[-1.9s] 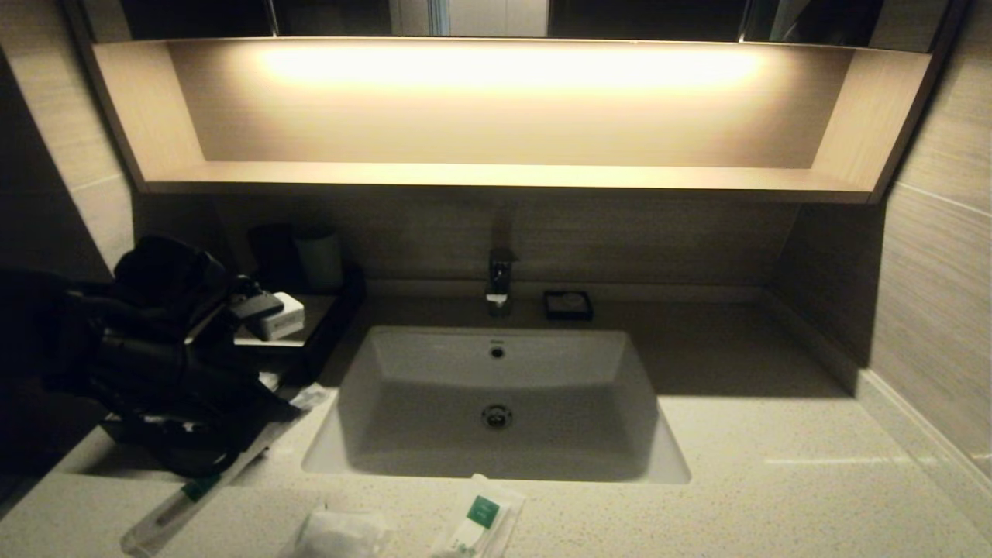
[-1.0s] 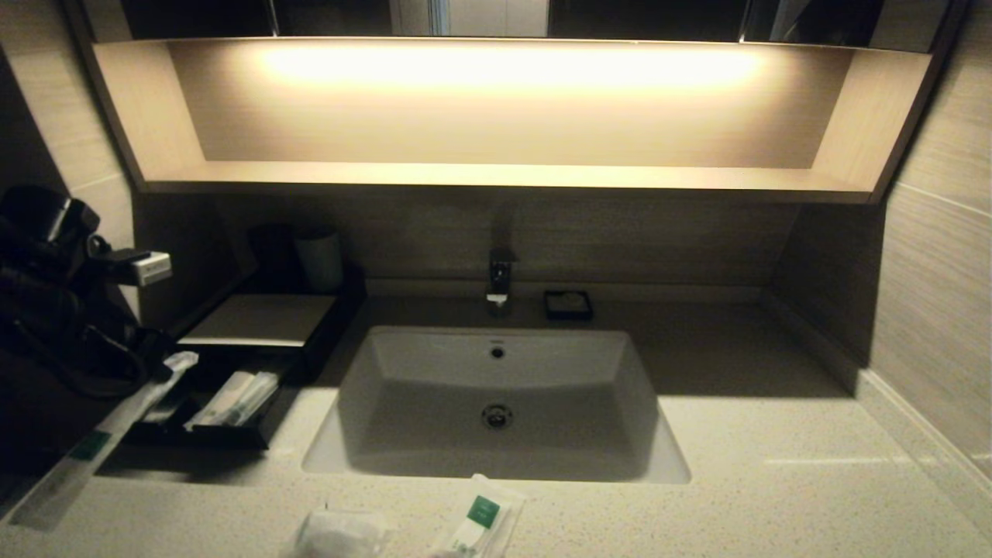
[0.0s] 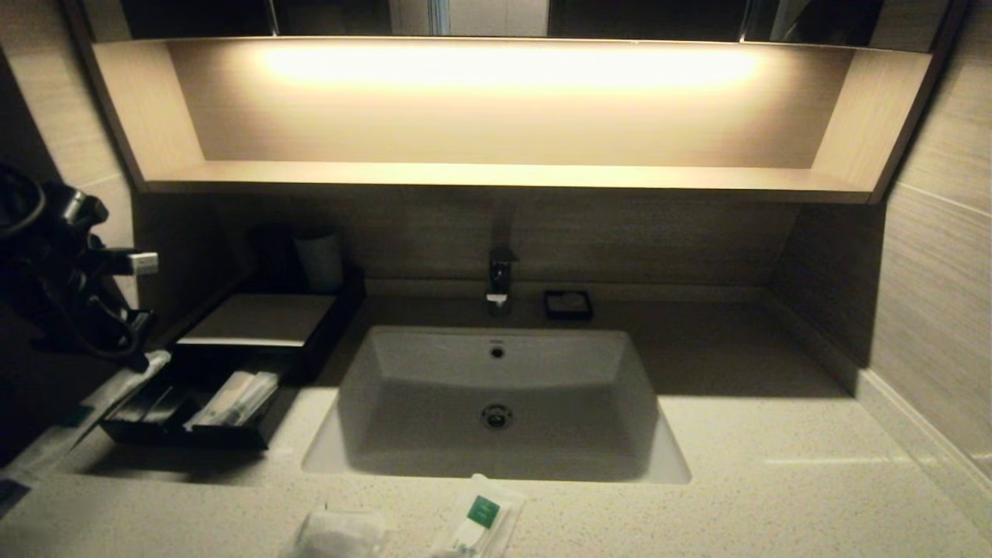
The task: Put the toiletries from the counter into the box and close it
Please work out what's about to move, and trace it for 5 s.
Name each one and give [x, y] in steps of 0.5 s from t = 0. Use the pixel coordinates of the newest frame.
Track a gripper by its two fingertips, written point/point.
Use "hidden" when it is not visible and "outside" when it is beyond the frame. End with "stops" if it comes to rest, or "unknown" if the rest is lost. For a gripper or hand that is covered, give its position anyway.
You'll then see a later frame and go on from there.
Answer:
long toiletry packet with green label: [79, 432] [100, 426] [125, 421] [132, 420] [141, 418] [145, 417] [147, 417] [152, 415] stops
robot's left gripper: [131, 373]/[133, 373] [147, 385]/[150, 385] [170, 381]/[172, 381] [176, 381]/[178, 381] [179, 379]/[182, 380] [184, 380]/[186, 380] [188, 376]/[190, 376] [195, 373]/[197, 373] [198, 373]/[200, 373] [188, 372]/[211, 375] [164, 376]/[217, 381]

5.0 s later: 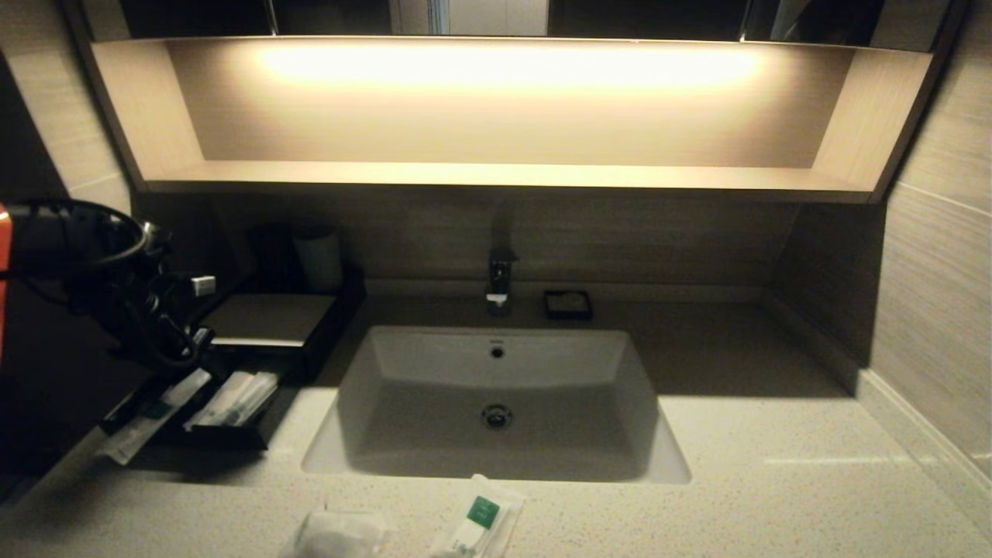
long toiletry packet with green label: [155, 415] [154, 418] [155, 417] [156, 416] [160, 414] [169, 410] [164, 405] [169, 399] [173, 393] stops
robot's left gripper: [164, 376]/[217, 381] [142, 393]/[209, 397] [134, 403]/[207, 408] [130, 410]/[205, 415] [146, 414]/[188, 416] [165, 414]/[169, 414] [160, 404]/[165, 404] [166, 395]/[171, 395] [173, 387]/[177, 387] stops

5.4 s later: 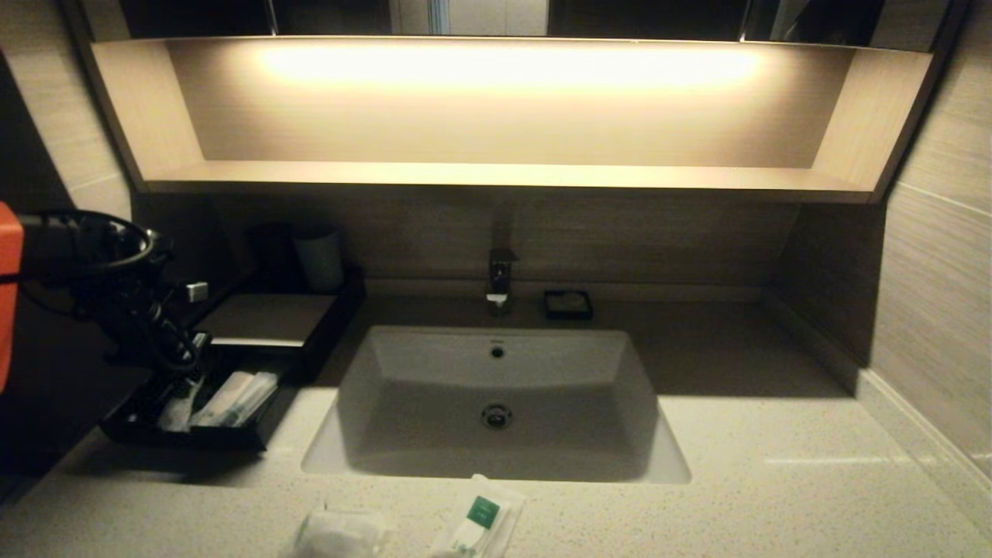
robot's left gripper: [172, 382]/[190, 383] [149, 379]/[204, 382] [141, 372]/[212, 373] [181, 369]/[229, 373] [244, 400]/[246, 400] [285, 453]/[286, 454] [318, 486]/[321, 486] [364, 493]/[367, 493] [384, 505]/[386, 505] [382, 492]/[385, 491] [325, 478]/[328, 477]

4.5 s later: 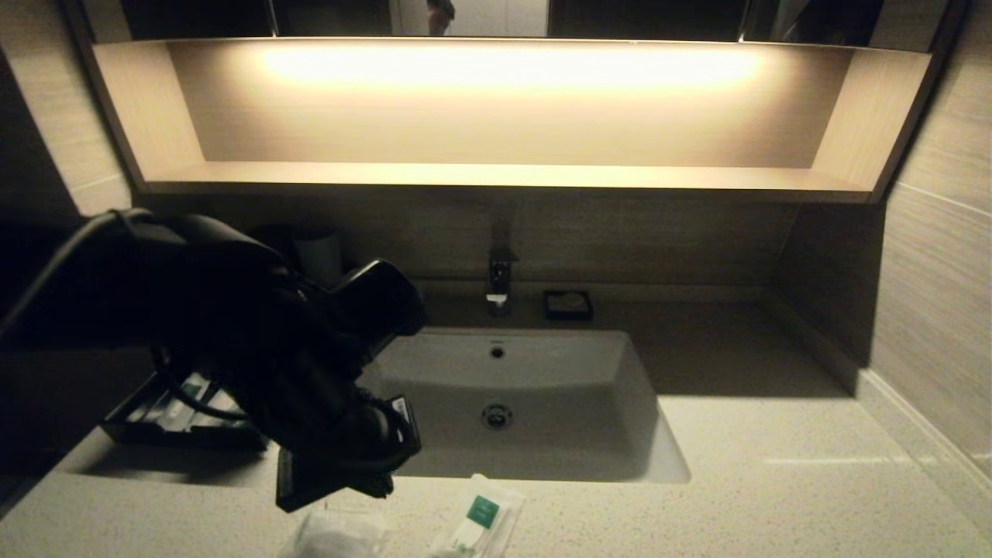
robot's left gripper: [380, 490]/[383, 489] [319, 479]/[322, 479] [258, 502]/[260, 503] [265, 502]/[268, 503] [271, 504]/[291, 513] [280, 504]/[334, 530] [286, 506]/[352, 538] [286, 511]/[356, 545] [288, 511]/[359, 546] [303, 519]/[347, 541] [323, 528]/[325, 529]

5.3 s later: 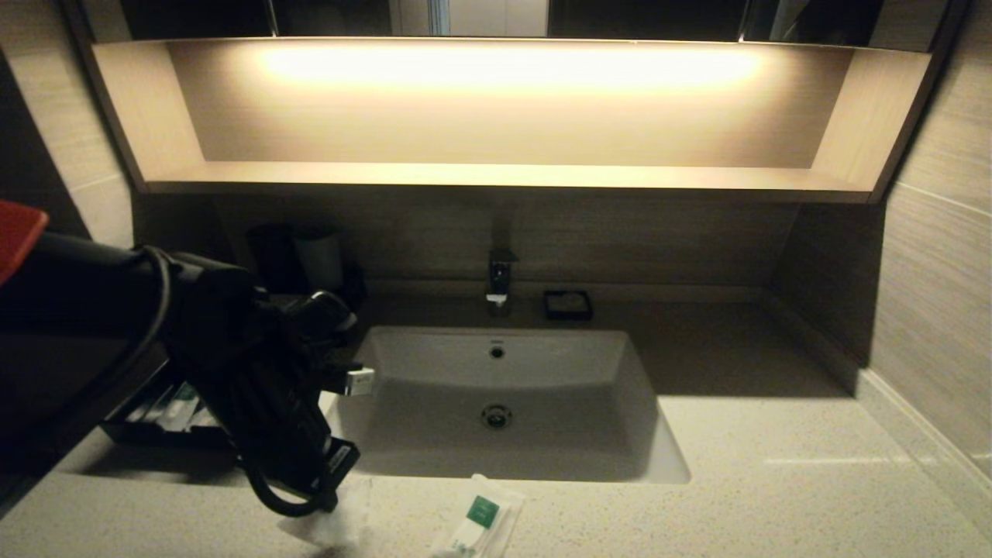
square translucent white packet: [329, 513] [286, 434] [249, 367] [242, 378] [236, 386] [234, 391] stops
robot's left gripper: [322, 508]/[324, 509] [260, 409]/[262, 409] [241, 365]/[244, 365] [232, 381]/[234, 380] [221, 385]/[224, 384] [220, 394]/[222, 394] [213, 402]/[215, 401] [185, 404]/[234, 385] [160, 390]/[238, 362] [228, 362]/[260, 354] [331, 372]/[333, 372]

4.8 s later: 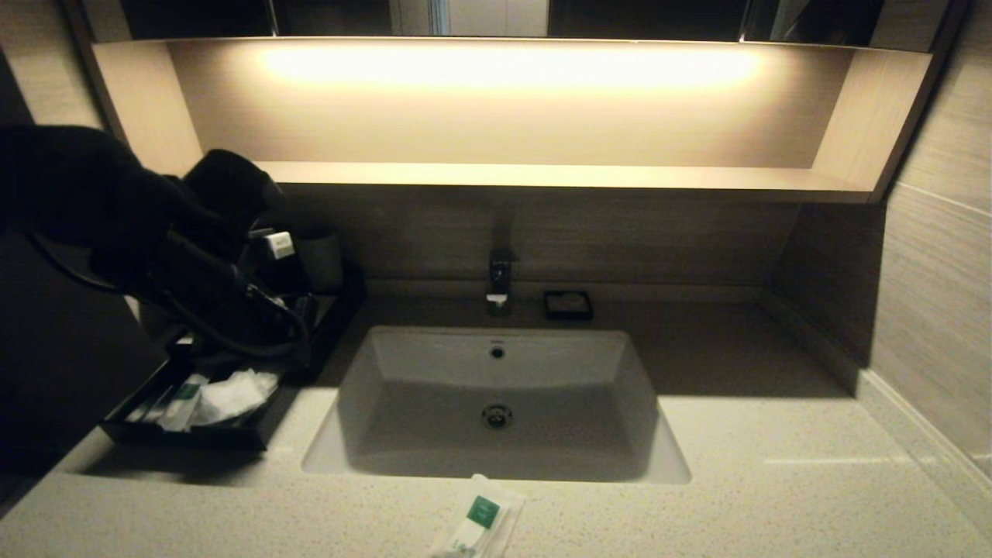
robot's left gripper: [298, 364]/[300, 363] [377, 392]/[379, 392] [435, 418]/[437, 418] [475, 456]/[477, 456] [474, 480]/[477, 480] [474, 491]/[477, 492] [486, 493]/[488, 494] [490, 502]/[492, 503] [493, 501]/[499, 504] [477, 487]/[527, 514] [462, 482]/[530, 519]

